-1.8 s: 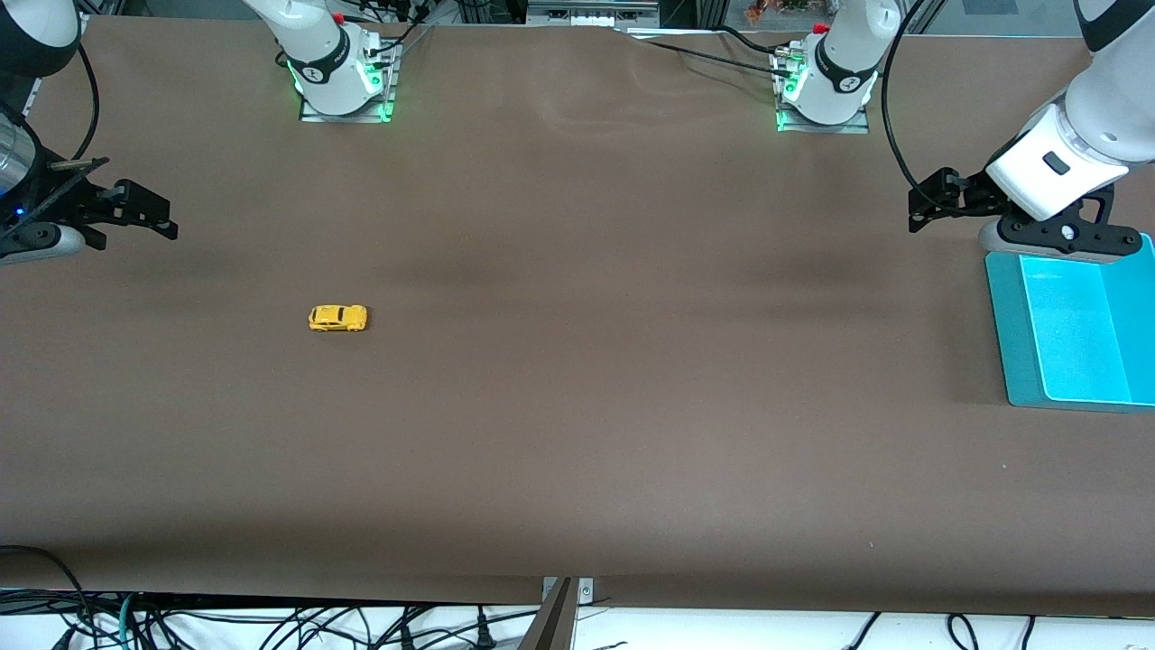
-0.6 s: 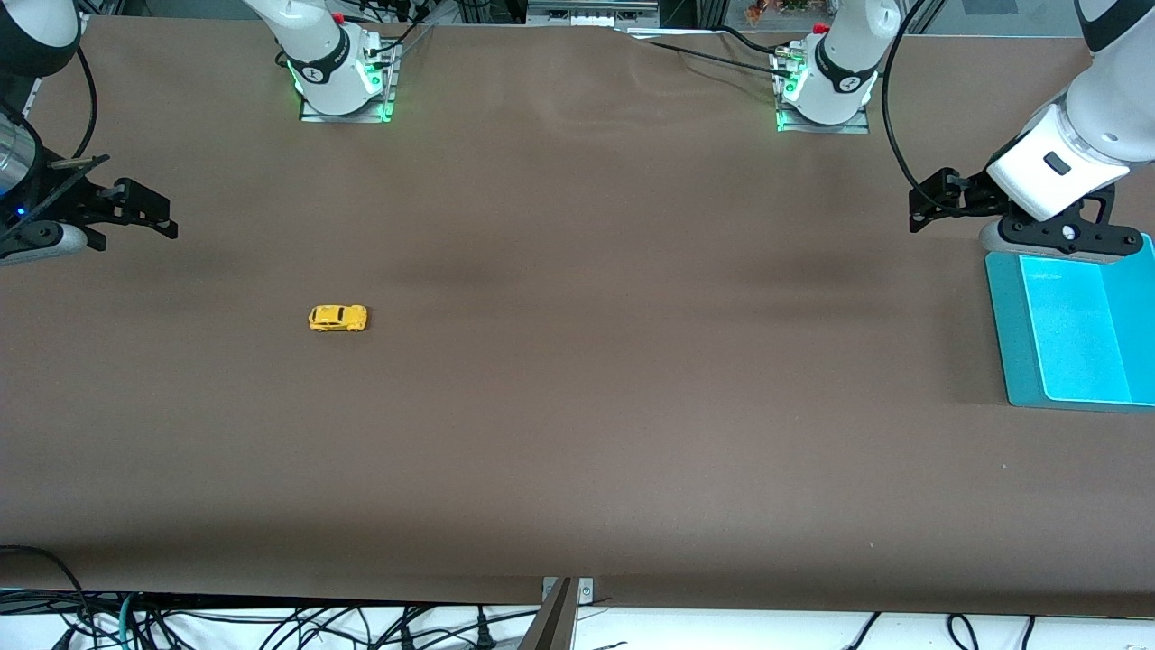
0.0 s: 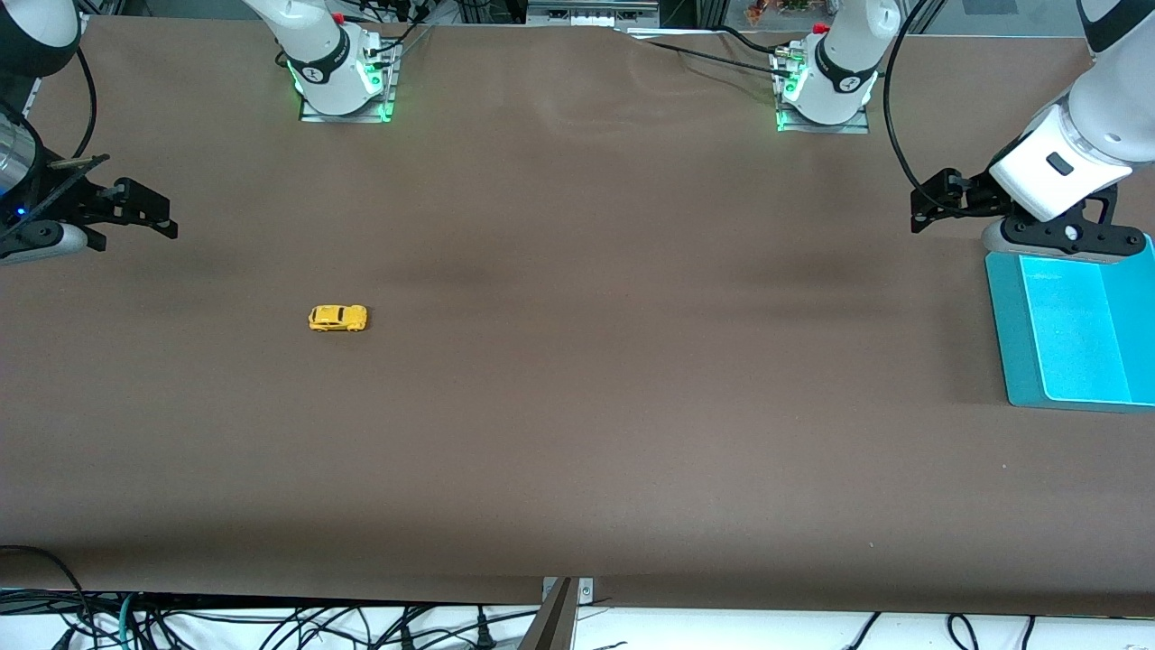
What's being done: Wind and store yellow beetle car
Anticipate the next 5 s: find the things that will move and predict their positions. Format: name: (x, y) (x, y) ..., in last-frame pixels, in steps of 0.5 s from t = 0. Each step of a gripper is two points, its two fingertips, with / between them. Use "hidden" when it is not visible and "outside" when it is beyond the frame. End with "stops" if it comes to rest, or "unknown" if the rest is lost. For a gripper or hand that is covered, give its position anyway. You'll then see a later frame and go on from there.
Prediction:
robot's right gripper: (107, 245)/(172, 233) (107, 245)/(172, 233) (107, 245)/(173, 232) (108, 245)/(174, 232) (106, 245)/(172, 232) (106, 245)/(173, 232) (106, 245)/(173, 232) (121, 240)/(186, 224) (186, 241)/(241, 205) (283, 297)/(305, 245) (328, 322)/(336, 275)

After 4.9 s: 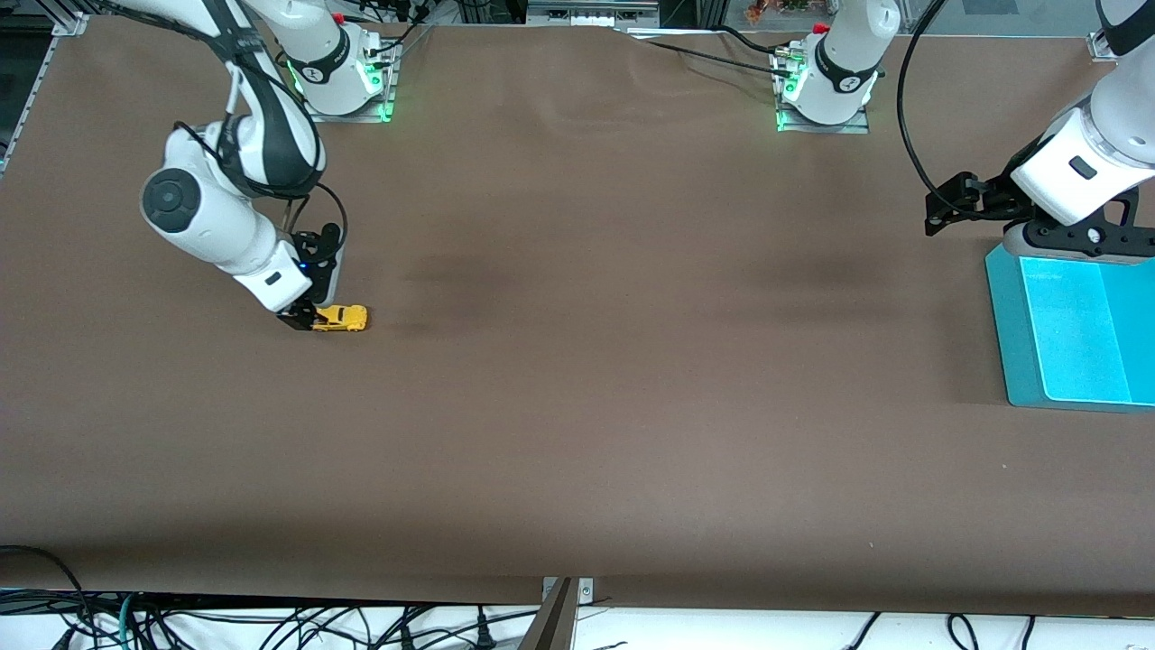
yellow beetle toy car: (337, 318) (337, 318) (338, 319) (339, 322) (339, 325) (336, 323) (288, 322) (248, 318) (259, 313) (392, 312) (619, 312)
robot's right gripper: (322, 319)/(332, 271) (327, 331)/(332, 286) (321, 338)/(324, 300) (327, 332)/(329, 312) (328, 331)/(330, 312) (325, 330)/(327, 311) (280, 331)/(282, 312) (223, 325)/(225, 306) (234, 324)/(236, 289) (201, 342)/(206, 290) (133, 308)/(168, 252)

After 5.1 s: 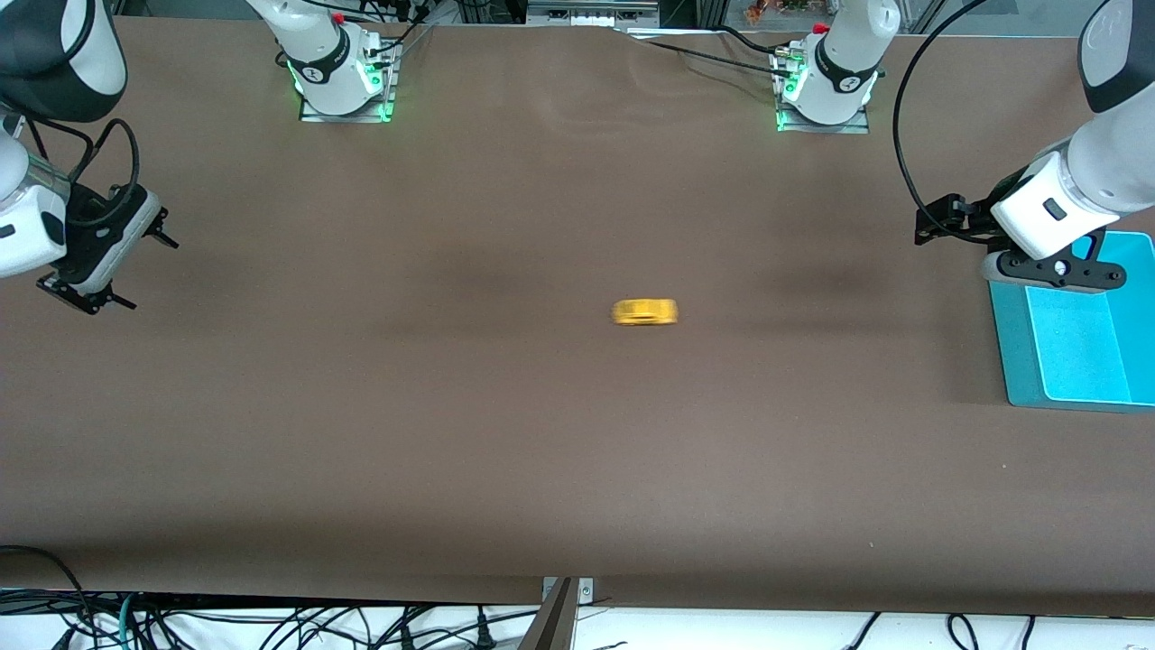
yellow beetle toy car: (644, 312) (822, 309) (940, 307) (962, 307) (959, 307) (959, 306) (971, 302) (1024, 289) (1077, 289) (1059, 318) (1056, 318)
robot's left gripper: (917, 235)/(984, 244) (935, 218)/(989, 248) (937, 217)/(966, 260) (973, 238)/(986, 287) (967, 268)/(976, 312) (953, 278)/(959, 322) (965, 296)/(969, 319) (1017, 267)/(1021, 294) (1115, 273)/(1119, 300) (1063, 306)/(1064, 332) (1085, 286)/(1094, 335)
robot's right gripper: (132, 304)/(170, 249) (140, 278)/(202, 246) (148, 254)/(217, 243) (156, 239)/(221, 237) (165, 234)/(228, 232) (164, 238)/(228, 236) (172, 247)/(236, 244) (161, 257)/(224, 255) (151, 260)/(213, 259) (167, 260)/(231, 252) (144, 250)/(210, 240)

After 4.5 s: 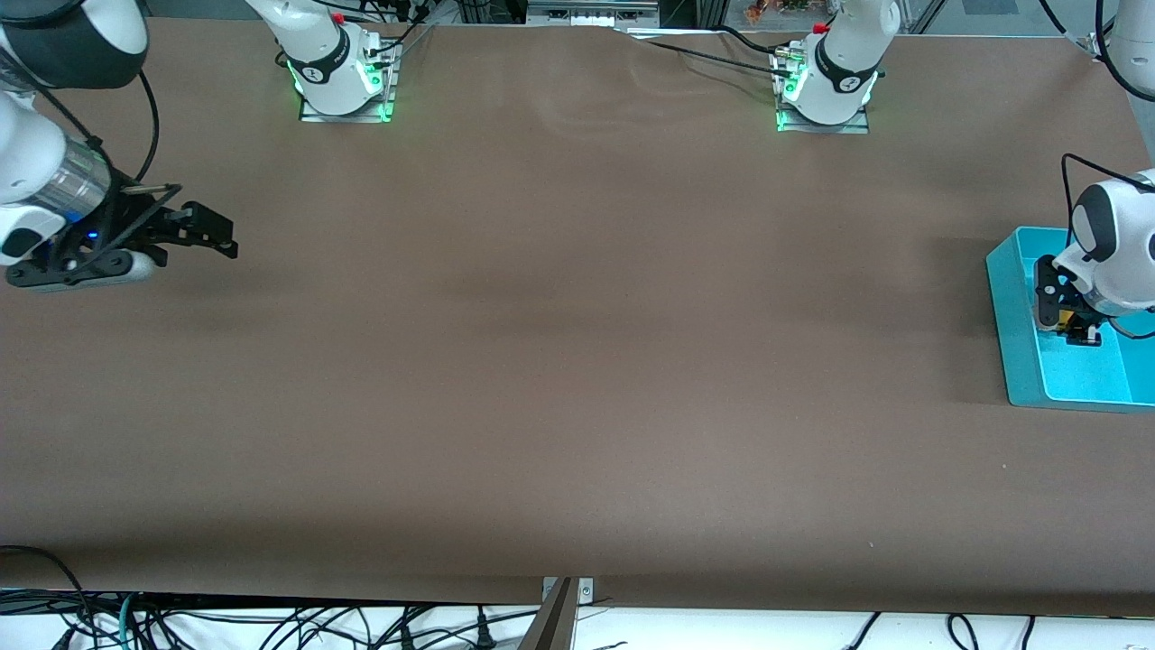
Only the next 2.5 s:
robot's left gripper: (1063, 306)/(1064, 332) (1085, 286)/(1094, 335) (1054, 248)/(1086, 301) (953, 254)/(1009, 291) (891, 247)/(956, 256) (922, 238)/(990, 242)
robot's right gripper: (167, 260)/(231, 252) (144, 250)/(210, 240) (140, 251)/(207, 240) (138, 251)/(205, 240) (142, 251)/(209, 238) (141, 240)/(209, 227)

